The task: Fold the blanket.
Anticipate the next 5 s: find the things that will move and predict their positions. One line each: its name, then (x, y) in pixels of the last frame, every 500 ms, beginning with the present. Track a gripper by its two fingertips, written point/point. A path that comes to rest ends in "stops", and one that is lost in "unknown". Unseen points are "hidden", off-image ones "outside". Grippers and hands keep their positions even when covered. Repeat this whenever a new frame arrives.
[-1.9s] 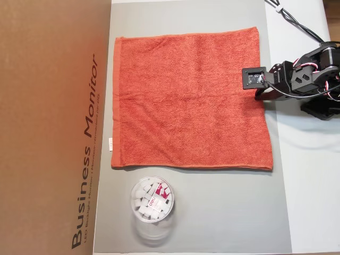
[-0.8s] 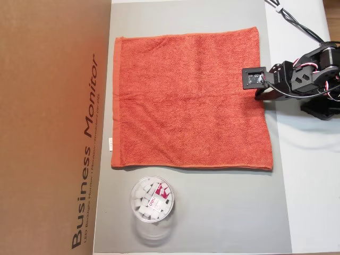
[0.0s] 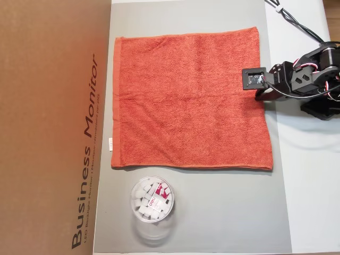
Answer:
gripper: (256, 97)/(256, 97) (254, 93)/(254, 93) (253, 82)/(253, 82) (256, 66)/(256, 66) (258, 39)/(258, 39) (269, 13)/(276, 6) (275, 13)/(287, 4) (261, 14)/(272, 6) (255, 30)/(266, 22) (249, 38)/(258, 30) (250, 41)/(260, 34)

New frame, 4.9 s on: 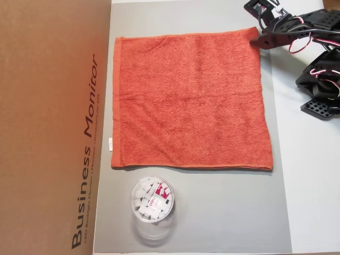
orange towel: (191, 101) (191, 101) (191, 101) (191, 99) (191, 96) (191, 94) (189, 95) (185, 99) (181, 104) (178, 109) (176, 113)
gripper: (250, 43)/(260, 35) (248, 43)/(257, 35) (247, 44)/(248, 43) (245, 36)/(245, 36) (243, 21)/(243, 21) (229, 8)/(229, 8) (213, 7)/(213, 7) (196, 19)/(196, 19) (169, 33)/(169, 33) (152, 68)/(152, 68) (139, 109)/(139, 109)

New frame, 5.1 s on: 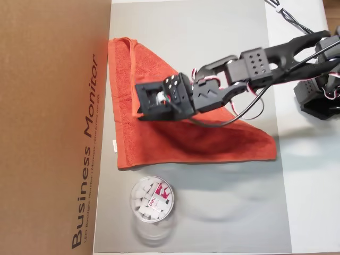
gripper: (136, 117)/(136, 117) (133, 141)/(133, 141) (135, 152)/(135, 152) (141, 160)/(141, 160) (142, 164)/(135, 157) (142, 159)/(138, 152) (158, 144)/(154, 136) (181, 119)/(180, 112) (228, 115)/(230, 109) (254, 129)/(256, 122) (264, 131)/(267, 125)

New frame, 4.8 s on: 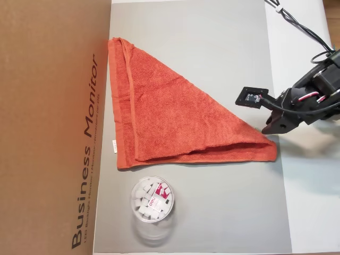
orange towel: (175, 116) (175, 116) (175, 116) (175, 116) (175, 116) (175, 116) (176, 115) (176, 115) (171, 113) (165, 109) (160, 106)
gripper: (263, 132)/(266, 126) (261, 133)/(264, 127) (258, 145)/(260, 139) (264, 147)/(266, 141) (264, 153)/(265, 147) (266, 151)/(266, 151) (269, 149)/(269, 149) (267, 146)/(267, 146) (245, 123)/(245, 123) (221, 95)/(221, 95) (191, 74)/(191, 74)

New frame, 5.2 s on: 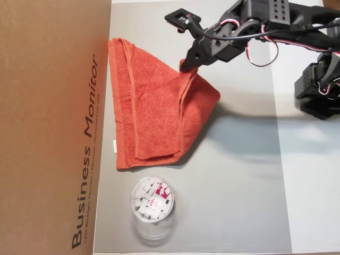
orange towel: (158, 105) (155, 103) (152, 101) (149, 97) (146, 93) (144, 89) (143, 88) stops
gripper: (181, 69)/(181, 69) (163, 55)/(163, 55) (152, 52)/(152, 52) (137, 35)/(137, 35) (128, 26)/(128, 26) (126, 14)/(126, 14) (132, 18)/(132, 18) (136, 21)/(136, 21) stops

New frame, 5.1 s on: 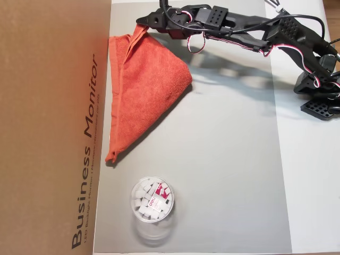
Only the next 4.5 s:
orange towel: (143, 87) (143, 86) (142, 86) (142, 86) (142, 86) (143, 87) (144, 87) (145, 87) (148, 87) (150, 87)
gripper: (136, 21)/(142, 21) (136, 17)/(146, 13) (131, 7)/(142, 0) (137, 6)/(137, 6) (129, 42)/(129, 42) (147, 77)/(147, 77) (152, 80)/(152, 80) (164, 81)/(164, 81) (167, 82)/(167, 82) (178, 86)/(178, 86)

